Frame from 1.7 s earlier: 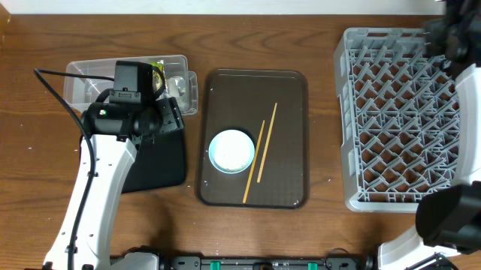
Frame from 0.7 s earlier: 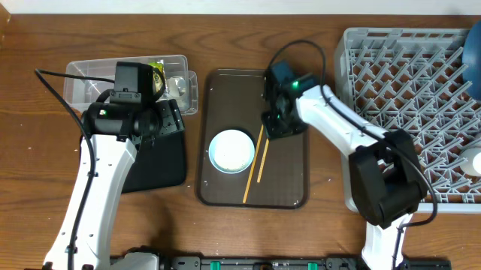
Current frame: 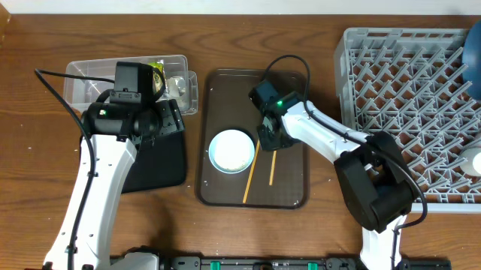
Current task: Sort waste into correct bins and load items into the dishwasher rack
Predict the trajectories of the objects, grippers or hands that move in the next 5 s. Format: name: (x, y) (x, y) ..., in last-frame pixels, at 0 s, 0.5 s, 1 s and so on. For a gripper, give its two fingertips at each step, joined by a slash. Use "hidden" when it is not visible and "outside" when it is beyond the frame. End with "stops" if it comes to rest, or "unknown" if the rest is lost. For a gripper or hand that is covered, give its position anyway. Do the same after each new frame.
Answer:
wooden chopstick: (275, 146) (308, 131) (341, 116) (367, 106) (359, 108) hidden (356, 109) (356, 109) hidden (356, 109) (356, 109)
wooden chopstick: (254, 161) (254, 161) (254, 161) (254, 161) (254, 161) (254, 161) (254, 161) (266, 163) (292, 143) (349, 89) (324, 111)
robot's right gripper: (277, 144)/(281, 143) (276, 144)/(276, 144) (326, 100)/(326, 100) (368, 108)/(369, 107) (356, 99)/(374, 97) (286, 99)/(306, 94) (258, 129)/(275, 127) (266, 136)/(267, 136) (289, 124)/(289, 124) (353, 68)/(353, 68) (378, 73)/(378, 73)

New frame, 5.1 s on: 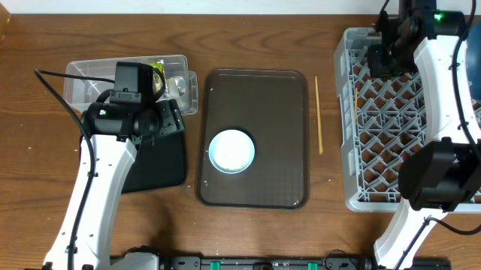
wooden chopstick: (319, 115) (319, 116) (319, 116) (319, 116) (319, 116) (320, 116) (334, 94) (362, 75) (366, 99) (360, 113) (360, 113)
robot's left gripper: (148, 126)/(177, 118) (148, 126)/(177, 118) (147, 126)/(177, 118) (148, 126)/(177, 118) (148, 126)/(177, 118) (148, 126)/(177, 118) (148, 126)/(177, 118) (148, 126)/(177, 118) (148, 126)/(177, 118) (158, 121)/(188, 115) (217, 130)/(245, 132)
robot's right gripper: (375, 72)/(379, 72) (324, 82)/(341, 79) (317, 114)/(329, 113) (314, 128)/(326, 127) (317, 131)/(328, 131) (323, 132)/(323, 132) (329, 109)/(329, 109) (378, 97)/(378, 97) (362, 116)/(373, 116) (361, 94)/(387, 94) (357, 91)/(386, 91)

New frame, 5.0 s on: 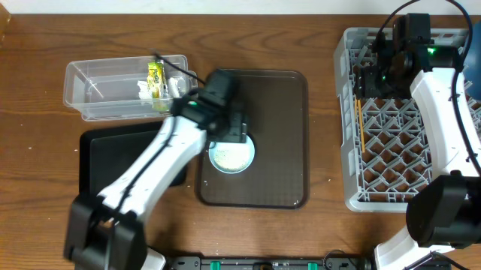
small light blue bowl: (232, 151) (232, 151) (228, 146) (220, 143) (160, 130) (144, 143) (143, 134) (142, 134) (141, 134) (162, 134) (187, 135)
white rice: (232, 152) (232, 152) (228, 148) (220, 145) (159, 133) (138, 149) (141, 163) stops
robot's left gripper: (217, 130)/(245, 132) (240, 145)/(262, 147) (249, 149)/(251, 149) (241, 141)/(241, 141) (179, 118)/(180, 118) (148, 129)/(149, 129) (136, 123)/(136, 123) (135, 122)/(135, 121) (135, 123)/(135, 123) (139, 125)/(139, 125) (195, 132)/(196, 132)

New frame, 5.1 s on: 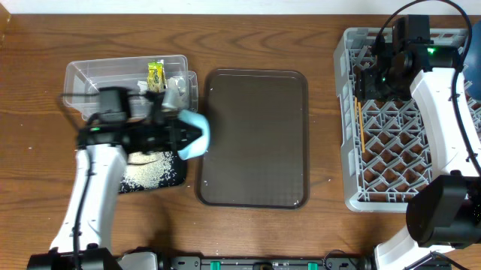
small light blue bowl: (191, 135) (243, 126) (250, 131) (260, 123) (258, 124) (274, 107) (323, 52) hidden (447, 63) (448, 66) (438, 69)
robot's left gripper: (205, 131)/(206, 131) (259, 130)/(260, 130) (251, 128)/(265, 133) (192, 124)/(210, 125) (154, 139)/(174, 133) stops
robot's right gripper: (357, 94)/(385, 94) (357, 95)/(385, 95) (347, 88)/(372, 88) (290, 95)/(312, 88) (272, 125)/(286, 120) (288, 117)/(288, 117) (410, 26)/(410, 26) (479, 41)/(479, 41) (460, 65)/(460, 65) (469, 61)/(469, 61) (456, 69)/(456, 69)

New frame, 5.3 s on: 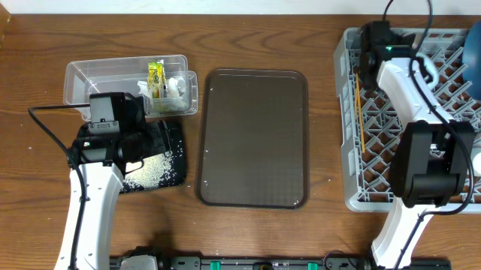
small light blue bowl: (421, 72) hidden hidden (404, 89) stops
robot's left gripper: (154, 139)/(175, 134) (151, 140)/(176, 134) (145, 173)/(175, 164) (134, 180)/(170, 174) stops
robot's right gripper: (425, 80)/(432, 78) (390, 97)/(402, 97) (373, 101)/(393, 105) (361, 120)/(401, 127) (357, 138)/(397, 144) (357, 139)/(397, 145) (357, 139)/(397, 146) (363, 139)/(404, 145) (359, 151)/(401, 152) (348, 155)/(389, 152) (348, 155)/(389, 151)

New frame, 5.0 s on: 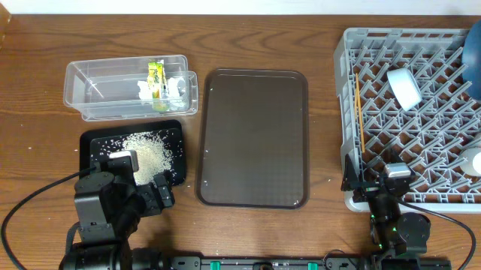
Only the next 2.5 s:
robot's left gripper: (132, 178)/(169, 173) (132, 178)/(169, 173) (130, 179)/(168, 173) (135, 175)/(173, 175) (144, 153)/(180, 155) (144, 153)/(180, 155)

